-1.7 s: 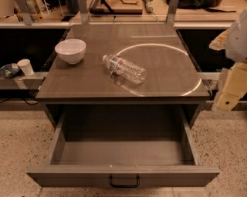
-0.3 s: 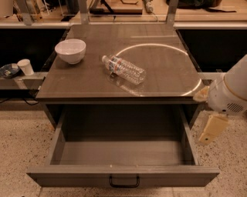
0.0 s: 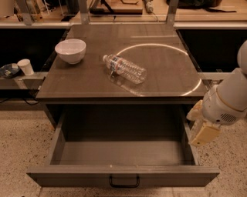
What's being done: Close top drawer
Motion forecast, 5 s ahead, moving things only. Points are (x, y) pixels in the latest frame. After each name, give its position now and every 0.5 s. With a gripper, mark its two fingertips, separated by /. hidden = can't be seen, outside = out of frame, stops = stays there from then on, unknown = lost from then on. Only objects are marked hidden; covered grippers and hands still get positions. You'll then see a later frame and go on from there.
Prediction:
grey drawer with black handle: (123, 145) (123, 145) (123, 145) (123, 145) (123, 145) (123, 145) (123, 145) (123, 145) (123, 145) (123, 145) (123, 140)
robot gripper with yellow fingers: (188, 117)/(192, 144) (179, 145)/(182, 156) (170, 167)/(172, 173) (163, 182)/(165, 188) (159, 192)/(162, 195) (159, 192)/(162, 195) (158, 193)/(160, 195) (156, 192)/(158, 195) (156, 191)/(158, 195) (157, 191)/(159, 195) (158, 176)/(161, 195)

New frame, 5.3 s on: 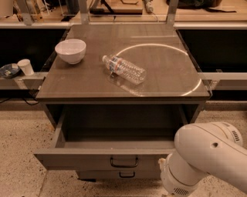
grey drawer with black handle: (123, 134) (123, 133) (123, 132) (123, 132) (123, 132) (123, 132) (123, 132) (123, 132) (123, 132) (123, 127) (123, 122)
robot gripper with yellow fingers: (160, 160)/(164, 195) (159, 166)/(163, 195) (159, 175)/(162, 195) (155, 182)/(157, 191) (149, 182)/(151, 187) (149, 179)/(150, 184) (147, 178)/(149, 183) (149, 174)/(149, 186) (152, 162)/(149, 195) (154, 156)/(152, 195) (156, 150)/(155, 195)

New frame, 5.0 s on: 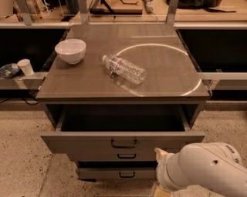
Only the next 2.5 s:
robot gripper with yellow fingers: (156, 150)/(155, 195) (149, 153)/(149, 191) (144, 162)/(144, 174) (143, 163)/(144, 168) (143, 160)/(142, 167) (142, 157)/(142, 166)

